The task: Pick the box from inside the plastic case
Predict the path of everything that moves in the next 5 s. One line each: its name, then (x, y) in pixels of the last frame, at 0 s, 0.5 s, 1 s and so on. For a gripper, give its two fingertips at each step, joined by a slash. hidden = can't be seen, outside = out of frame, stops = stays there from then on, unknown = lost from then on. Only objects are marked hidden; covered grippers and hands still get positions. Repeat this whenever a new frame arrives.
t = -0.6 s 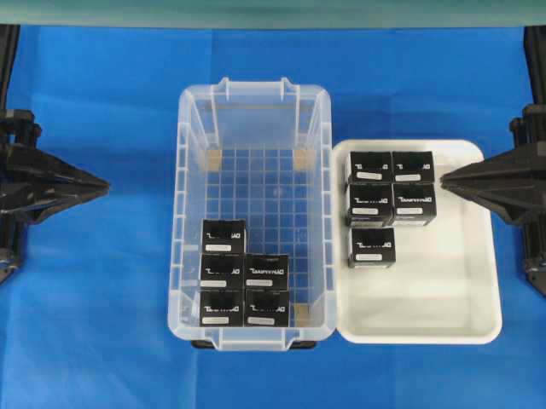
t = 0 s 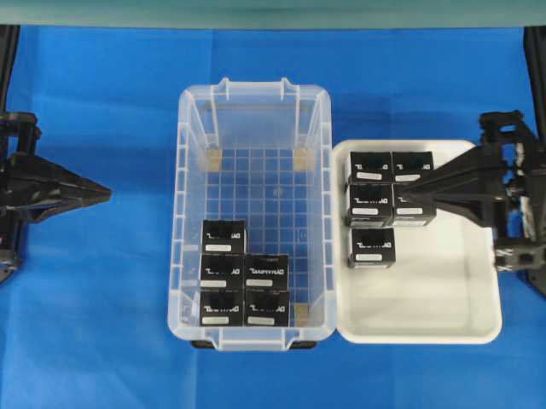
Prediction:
black Dynamixel box: (224, 236) (224, 236) (224, 236) (224, 236) (224, 236) (224, 236) (224, 236) (224, 236) (224, 232) (225, 227) (226, 222)
robot's left gripper: (117, 193)/(117, 194) (117, 194)/(117, 194) (110, 194)/(110, 195) (108, 195)/(108, 195) (107, 189)/(107, 190) (105, 187)/(105, 187) (101, 188)/(101, 188) (98, 191)/(98, 191) (98, 188)/(98, 188) stops
robot's right gripper: (412, 197)/(412, 197) (333, 206)/(333, 206) (278, 213)/(278, 213) (260, 200)/(260, 198) (250, 215)/(250, 207) (230, 249)/(227, 190) (223, 259)/(222, 202) (223, 261)/(221, 206) (221, 259)/(220, 204) (226, 254)/(225, 200) (224, 245)/(223, 212)

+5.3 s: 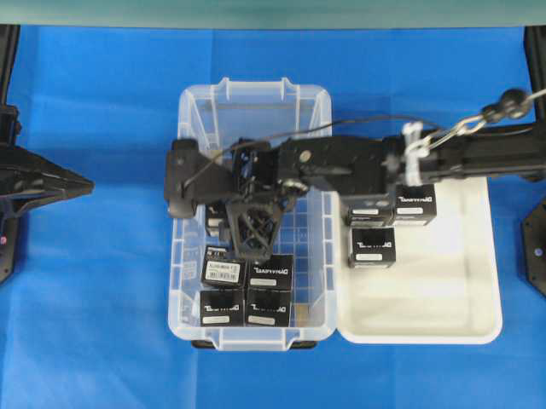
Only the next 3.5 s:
black Dynamixel box: (227, 218) (274, 141) (349, 139) (441, 201) (429, 245) (419, 245) stops
robot's left gripper: (99, 184)/(99, 184) (99, 182)/(99, 182) (99, 180)/(99, 180) (100, 175)/(100, 175) (99, 174)/(99, 174) stops
robot's right gripper: (224, 235)/(224, 202) (251, 149)/(256, 110) (356, 142)/(362, 100) (439, 228)/(438, 188) (431, 266)/(427, 230) (417, 268)/(413, 234) (413, 266)/(410, 233) (406, 273)/(403, 221)

